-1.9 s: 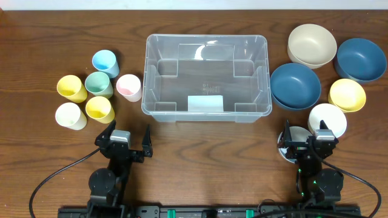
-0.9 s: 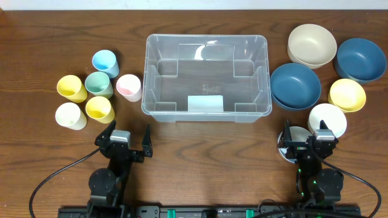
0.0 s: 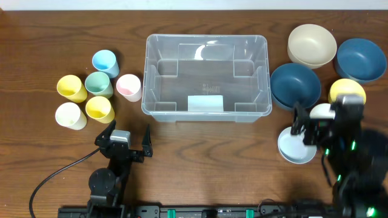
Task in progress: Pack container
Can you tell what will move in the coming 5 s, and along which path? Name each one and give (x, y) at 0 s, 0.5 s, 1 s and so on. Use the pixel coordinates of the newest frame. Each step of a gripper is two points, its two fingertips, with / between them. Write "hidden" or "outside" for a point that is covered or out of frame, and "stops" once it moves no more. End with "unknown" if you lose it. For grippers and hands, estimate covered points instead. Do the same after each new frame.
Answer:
large dark blue bowl: (295, 87) (295, 87) (295, 87) (295, 87) (293, 87) (292, 88) (291, 88) (292, 86) (297, 79) (292, 64) (255, 54)
robot's right gripper: (295, 99)/(333, 100) (302, 61)/(338, 66) (320, 73)/(351, 87) (306, 85)/(325, 95) (305, 92)/(320, 100) (308, 98)/(314, 101) (311, 99)/(311, 99) (312, 100)/(312, 100) (320, 91)/(320, 91) (332, 72)/(332, 72) (262, 50)/(262, 50)

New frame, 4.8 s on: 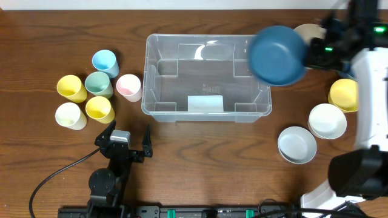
large dark blue bowl: (278, 56) (220, 51) (223, 67) (224, 70) (226, 73) stops
large beige bowl: (312, 46) (312, 46) (312, 46) (312, 46) (312, 46) (312, 46) (312, 46) (312, 46) (302, 51) (307, 34) (274, 33)
robot's right gripper: (300, 59)/(300, 59) (248, 45)/(248, 45) (246, 62)/(246, 62) (244, 63)/(249, 62) (245, 58)/(253, 57) (309, 33)/(324, 38) (322, 55)/(333, 65) (313, 62)/(322, 71) (312, 69)/(312, 69) (318, 56)/(318, 56) (310, 32)/(310, 32)

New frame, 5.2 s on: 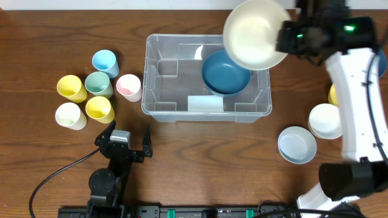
large beige bowl: (257, 35) (235, 53) (229, 66) (227, 71) stops
large dark blue bowl: (361, 61) (361, 61) (361, 61) (361, 61) (361, 61) (361, 61) (361, 61) (361, 61) (361, 61) (362, 61) (362, 46)
robot's right gripper: (279, 41)/(279, 41) (257, 58)/(257, 58) (250, 68)/(251, 68) (245, 68)/(253, 69) (298, 36)/(310, 39) (349, 46)/(363, 52) (343, 58)/(358, 62) (335, 66)/(349, 68) (333, 70)/(342, 72) (339, 69)/(339, 69) (340, 37)/(340, 37)

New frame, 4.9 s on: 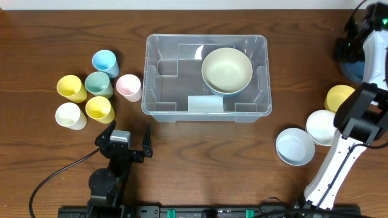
large dark blue bowl: (363, 61) (321, 23) (271, 24) (246, 47) (232, 60) (229, 63) stops
robot's right gripper: (341, 53)/(341, 53) (290, 16)/(290, 16) (220, 42)/(220, 42) (211, 67)/(211, 67) (211, 70)/(211, 70) (204, 74)/(216, 67) (204, 79)/(216, 73) (260, 49)/(281, 44) (306, 99)/(329, 104) (304, 134)/(321, 144) (301, 146)/(315, 156)

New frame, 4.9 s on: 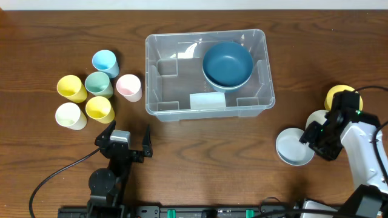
small pale grey-blue bowl: (295, 147) (293, 144) (295, 133) (305, 114) (267, 96) (221, 78) (183, 64) (178, 64) (176, 67) (177, 70) (177, 71)
robot's right gripper: (302, 143)/(316, 153) (305, 152)/(307, 153) (304, 151)/(304, 151) (324, 124)/(324, 124) (305, 96)/(305, 96) (240, 77)/(240, 77) (197, 57)/(197, 57) (193, 56)/(193, 56) (190, 61)/(191, 60) (190, 62)/(194, 60) (217, 59)/(230, 55)

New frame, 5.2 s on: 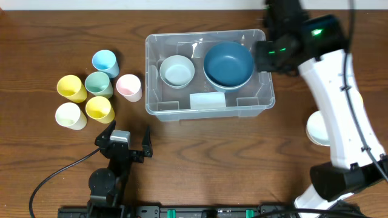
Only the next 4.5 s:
small white bowl: (326, 128) (326, 128) (326, 128) (324, 128) (322, 129) (322, 128) (318, 110) (293, 72) (220, 52) (187, 53)
robot's right gripper: (258, 63)/(273, 62) (299, 89)/(311, 93) (306, 114)/(317, 120) (304, 116)/(312, 121) (305, 118)/(306, 119) (305, 118)/(306, 119) (315, 98)/(315, 98) (270, 69)/(270, 69) (192, 63)/(192, 63) (171, 64)/(171, 64)

